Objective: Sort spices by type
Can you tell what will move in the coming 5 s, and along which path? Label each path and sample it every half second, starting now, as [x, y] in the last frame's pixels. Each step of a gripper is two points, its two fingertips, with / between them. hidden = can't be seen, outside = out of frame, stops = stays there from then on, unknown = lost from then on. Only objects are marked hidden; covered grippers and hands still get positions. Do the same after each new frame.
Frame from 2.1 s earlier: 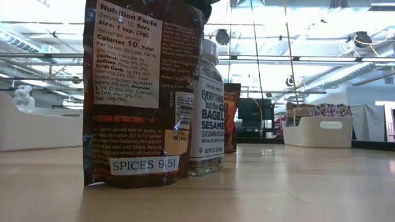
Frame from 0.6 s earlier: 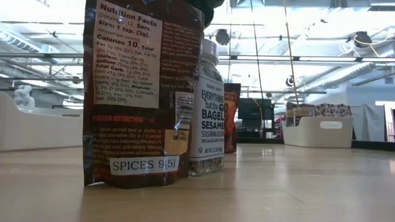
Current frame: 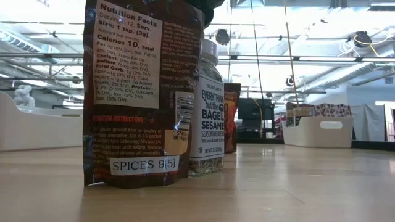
glass spice jar with gold lid: hidden hidden hidden hidden hidden hidden hidden hidden hidden [39, 51] [66, 99]
robot's left gripper: outside outside outside outside outside outside outside outside outside [78, 52]/[41, 31] [98, 98]/[58, 87]
robot's right gripper: outside/[150, 13] outside/[150, 13] outside/[153, 18] outside/[153, 18] outside/[154, 21] outside/[154, 21] outside/[154, 21] outside/[154, 21] outside/[156, 25] [181, 18]/[181, 36] [193, 27]/[191, 44]

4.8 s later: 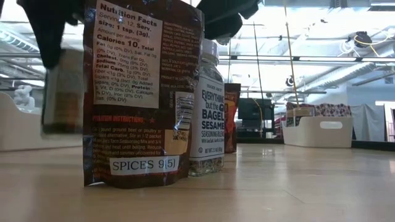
glass spice jar with gold lid: [65, 91] [68, 110] stops
robot's left gripper: [91, 87]/[52, 74] [102, 100]/[55, 88] [107, 88]/[53, 70] [98, 36]/[53, 5] [111, 13]/outside [118, 18]/[105, 7] [114, 42]/[116, 43] [117, 36]/[115, 36] stops
robot's right gripper: [192, 26]/[190, 43] [194, 28]/[191, 44] [194, 28]/[191, 45] [190, 22]/[188, 40] outside/[167, 22] [126, 17]/[141, 43] [76, 43]/[105, 62] [62, 35]/[100, 60] [56, 48]/[97, 68] [61, 66]/[101, 80] [55, 82]/[96, 92]

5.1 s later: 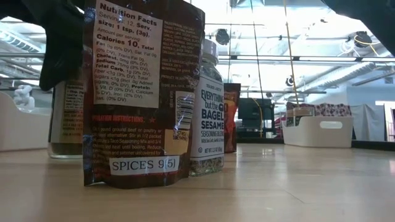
glass spice jar with gold lid: [68, 110] [68, 91] [68, 78] hidden hidden [283, 60] [312, 68] [326, 75] [329, 98] [329, 111] [329, 120]
robot's left gripper: [117, 36]/[114, 35] [117, 36]/[114, 35] [116, 37]/[113, 37] [118, 30]/[101, 23] [124, 30]/[103, 15] [128, 32]/[110, 17] [134, 38]/[126, 31] [137, 39]/[130, 33] stops
robot's right gripper: [55, 81]/[96, 91] [62, 85]/[93, 91] [78, 29]/[100, 43] [151, 30]/[159, 37] [212, 31]/[218, 34] [275, 55]/[282, 59] [302, 64]/[312, 66] [315, 73]/[328, 71] [316, 91]/[331, 89] [316, 107]/[331, 105] [316, 112]/[331, 110]

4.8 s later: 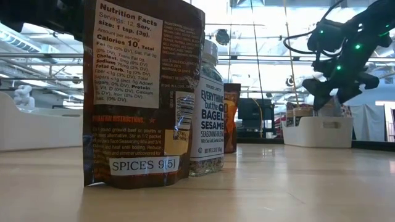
glass spice jar with gold lid: [329, 117] [329, 123] [327, 124] stops
robot's left gripper: [137, 38]/[129, 32] [137, 38]/[129, 32] [137, 38]/[129, 32] [137, 38]/[129, 32] [137, 38]/[129, 32] [135, 34]/[124, 27] [129, 34]/[114, 24] [117, 17]/[97, 0] [128, 39]/[118, 26] [169, 46]/[168, 34] [172, 68]/[175, 54]
robot's right gripper: [316, 109]/[331, 107] [318, 118]/[335, 116] [313, 117]/[331, 114] [304, 106]/[321, 104] [280, 75]/[293, 82] [254, 32]/[261, 48] [215, 9]/[222, 31] [205, 1]/[211, 24] [186, 23]/[189, 31] [206, 5]/[204, 16] outside

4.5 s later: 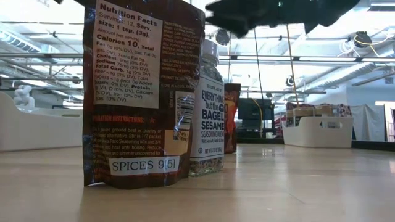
robot's left gripper: [169, 46]/[168, 34] [172, 68]/[175, 54] [176, 70]/[187, 57] [186, 93]/[199, 83] [179, 98]/[192, 89] [175, 109]/[187, 101] [174, 111]/[184, 105] [178, 107]/[179, 107] [156, 65]/[156, 65] [90, 59]/[90, 59] [53, 87]/[53, 87]
robot's right gripper: [206, 5]/[204, 16] outside outside/[231, 5] outside/[243, 8] outside/[243, 7] outside/[243, 6] outside/[243, 7] outside/[242, 6] outside/[242, 4] outside/[241, 6] outside/[240, 7]

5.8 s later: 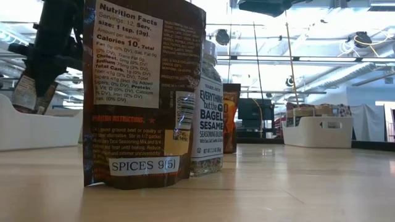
brown seasoning pouch: [31, 103] [25, 100] [33, 102] [33, 102] [33, 107] [31, 109] [27, 110] [25, 112] stops
robot's left gripper: [39, 95]/[39, 96] [29, 92]/[30, 92] [39, 96]/[39, 96] [38, 95]/[39, 96] [34, 94]/[42, 97] [32, 94]/[37, 96] [25, 92]/[25, 92] [23, 91]/[25, 92] [27, 89]/[32, 91] [57, 69]/[62, 69] [66, 26]/[71, 16]

